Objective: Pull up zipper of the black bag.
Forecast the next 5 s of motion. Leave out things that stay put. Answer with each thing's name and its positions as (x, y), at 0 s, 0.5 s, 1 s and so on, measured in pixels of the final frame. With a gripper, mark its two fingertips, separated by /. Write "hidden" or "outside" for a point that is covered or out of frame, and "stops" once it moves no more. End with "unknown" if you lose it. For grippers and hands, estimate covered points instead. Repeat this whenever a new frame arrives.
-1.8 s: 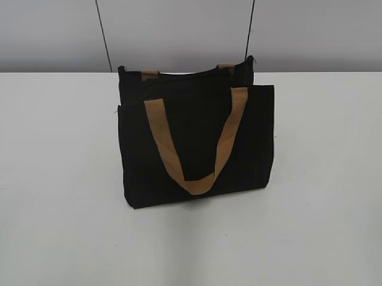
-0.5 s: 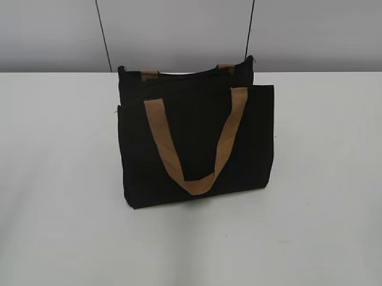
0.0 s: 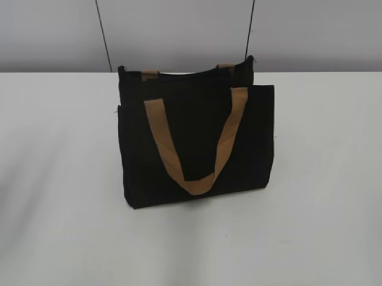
robot's left gripper: outside (28, 101)/(58, 104) (90, 137)/(112, 146) (114, 138)/(133, 147) (133, 144)/(136, 145) (109, 113)/(109, 113) (96, 84)/(97, 84) (91, 67)/(91, 67) (89, 63)/(89, 63) stops
robot's right gripper: outside outside outside outside outside outside outside outside outside (250, 119)/(258, 102) (157, 98)/(166, 85)

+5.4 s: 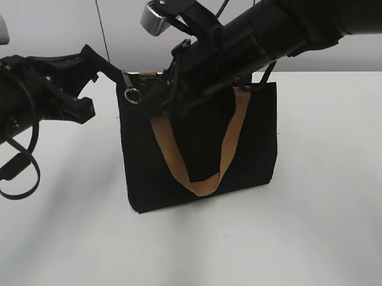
robot's left gripper: (90, 63)/(90, 63) (91, 63)/(91, 63) (91, 64)/(91, 65) (92, 73)/(92, 73) (84, 106)/(84, 106) (76, 108)/(76, 108) (76, 112)/(76, 112) (73, 127)/(78, 128) (65, 134)/(89, 135) (33, 147)/(58, 151) outside
robot's right gripper: (143, 108)/(152, 97) (131, 91)/(140, 84) (134, 96)/(139, 92) (136, 84)/(136, 84) (159, 80)/(159, 80) (191, 73)/(191, 73) (252, 68)/(252, 68) (255, 64)/(260, 64) (251, 72)/(266, 65) (284, 113)/(302, 102) (344, 156)/(367, 139)

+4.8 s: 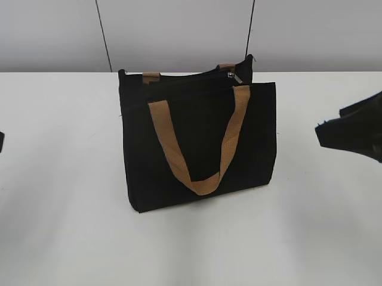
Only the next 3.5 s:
robot's left gripper: outside/(5, 145) outside outside stops
robot's right gripper: (319, 136)/(339, 121) outside outside stops

